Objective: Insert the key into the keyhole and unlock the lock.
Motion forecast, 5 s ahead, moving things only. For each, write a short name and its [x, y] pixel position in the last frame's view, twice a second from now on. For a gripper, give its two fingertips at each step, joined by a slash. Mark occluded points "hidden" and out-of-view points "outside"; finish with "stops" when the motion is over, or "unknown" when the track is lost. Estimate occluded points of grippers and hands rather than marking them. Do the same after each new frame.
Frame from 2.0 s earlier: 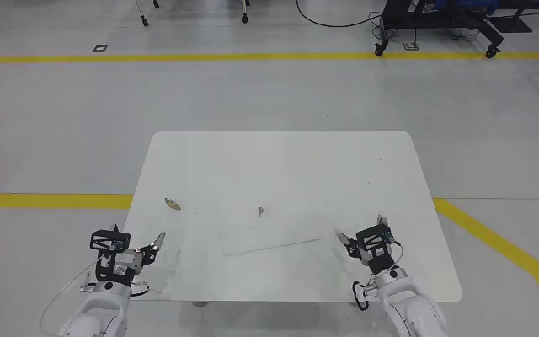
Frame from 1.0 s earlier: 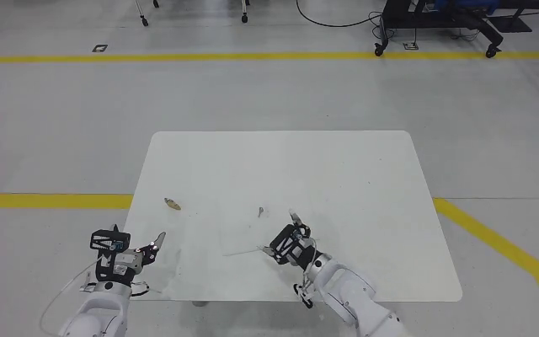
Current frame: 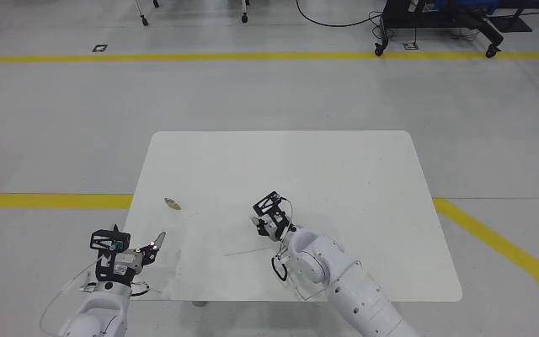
small silver key: hidden hidden [258, 198] [268, 209] [273, 208] [262, 204] [243, 212] [225, 221] [219, 223] stops
robot's left gripper: [113, 228]/[167, 235] [113, 228]/[167, 235] [113, 228]/[167, 235] [113, 228]/[167, 235] [122, 224]/[174, 233] [195, 243]/[198, 244] [220, 265]/[200, 244] [227, 241]/[207, 229] [218, 229]/[216, 229] stops
robot's right gripper: [248, 219]/[266, 206] [251, 215]/[261, 208] [253, 200]/[253, 200] [270, 208]/[271, 208] [270, 211]/[271, 210] [266, 197]/[267, 196] [251, 205]/[251, 204] [223, 215]/[223, 215] [223, 220]/[223, 219] stops

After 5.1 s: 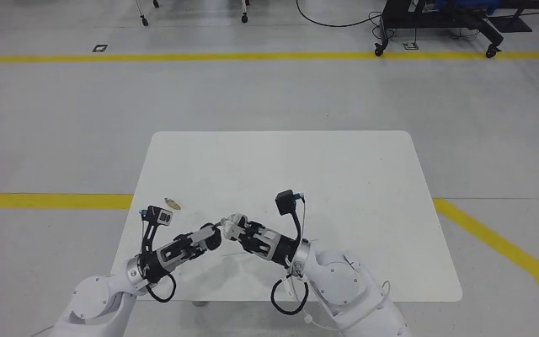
small silver key: [219, 223] [218, 227] [214, 229] [213, 233] [214, 239] [216, 243] [217, 246] [223, 242] [232, 234] [242, 227] [243, 225]
robot's left gripper: [220, 231]/[212, 228] [217, 232]/[203, 228] [216, 231]/[216, 231] [208, 243]/[208, 243] [210, 237]/[210, 237] [214, 244]/[214, 244] [216, 247]/[216, 247] [209, 246]/[208, 246] [171, 245]/[153, 223] stops
robot's right gripper: [223, 224]/[224, 224] [219, 230]/[219, 229] [216, 236]/[216, 235] [217, 245]/[230, 224] [216, 246]/[231, 245] [214, 252]/[216, 252] [214, 253]/[215, 253] [217, 253]/[217, 253] [245, 229]/[245, 229] stops

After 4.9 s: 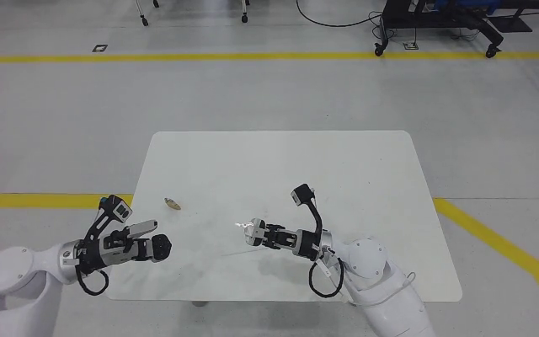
brass padlock: [173, 204] [173, 204] [173, 204] [173, 204] [173, 204] [174, 204] [175, 203] [177, 202] [176, 207] [178, 217] [180, 220]
robot's left gripper: [170, 246]/[152, 222] [171, 228]/[170, 198] [161, 227]/[173, 185] [139, 221]/[166, 183] [147, 224]/[177, 187] [155, 216]/[174, 193] [160, 210]/[171, 196] [172, 201]/[172, 200] [173, 199]/[173, 199] [173, 214]/[174, 214] [171, 218]/[178, 214]

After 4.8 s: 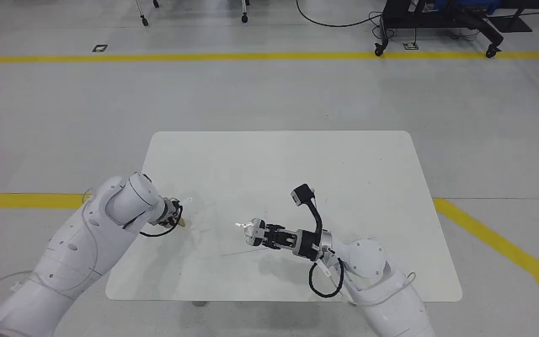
small silver key: [243, 225] [243, 225] [243, 225] [243, 225] [256, 198] [295, 175] [294, 163] [279, 160] [285, 156] [298, 155] [302, 155]
brass padlock: [179, 220] [180, 221] [185, 206] [200, 195] [204, 174] [221, 175] [226, 175] [256, 174] [258, 172] [270, 188] [277, 199]
robot's left gripper: [171, 218]/[178, 213] [175, 218]/[175, 217] [179, 211]/[179, 210] [203, 196]/[203, 195] [198, 173]/[198, 172] [217, 176]/[217, 176] [222, 176]/[222, 176] [252, 173]/[252, 173] [257, 169]/[257, 169] [270, 203]/[271, 203] [274, 197]/[275, 197]
robot's right gripper: [245, 229]/[245, 229] [245, 229]/[245, 229] [245, 229]/[245, 229] [245, 229]/[245, 229] [252, 209]/[252, 209] [296, 180]/[296, 180] [295, 166]/[295, 166] [280, 163]/[280, 164] [289, 158]/[288, 159] [303, 157]/[303, 157] [301, 159]/[301, 159]

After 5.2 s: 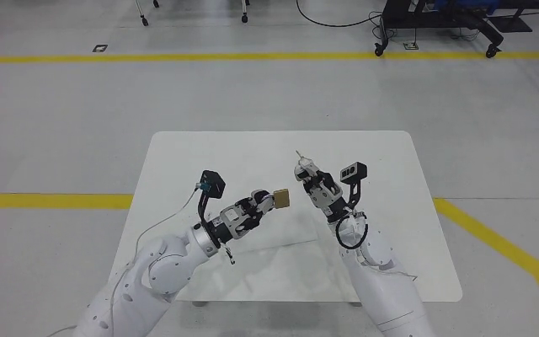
small silver key: [300, 156] [285, 168] [272, 177] [300, 175] [297, 184] [281, 198] [275, 200] [275, 197] [277, 198] [267, 199] [268, 198]
brass padlock: [278, 199] [281, 198] [270, 200] [268, 203] [261, 198] [259, 191] [256, 185] [253, 183] [259, 184] stops
robot's left gripper: [274, 197]/[274, 197] [277, 192]/[278, 192] [271, 187]/[271, 187] [272, 195]/[272, 195] [268, 194]/[268, 194] [262, 182]/[262, 181] [259, 177]/[259, 177] [256, 174]/[256, 174] [261, 176]/[261, 176] stops
robot's right gripper: [301, 159]/[301, 159] [286, 172]/[286, 172] [268, 185]/[267, 185] [310, 179]/[309, 179] [301, 187]/[301, 188] [278, 206]/[278, 206] [275, 205]/[275, 205] [276, 201]/[276, 201] [277, 203]/[277, 203] [267, 204]/[268, 204] [268, 202]/[268, 202]

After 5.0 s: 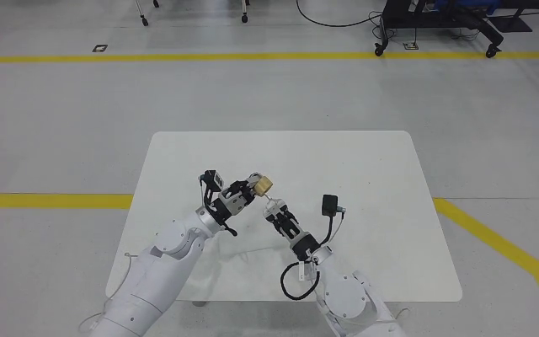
brass padlock: [261, 185] [261, 185] [262, 186] [263, 187] [265, 188] [267, 189] [267, 189] [264, 189] [263, 189] [263, 190] [268, 194]
robot's right gripper: [268, 202]/[268, 202] [270, 201]/[270, 201] [271, 200]/[271, 201] [272, 200]/[272, 200] [270, 201]/[270, 201] [270, 202]/[270, 202] [269, 198]/[277, 208] stops

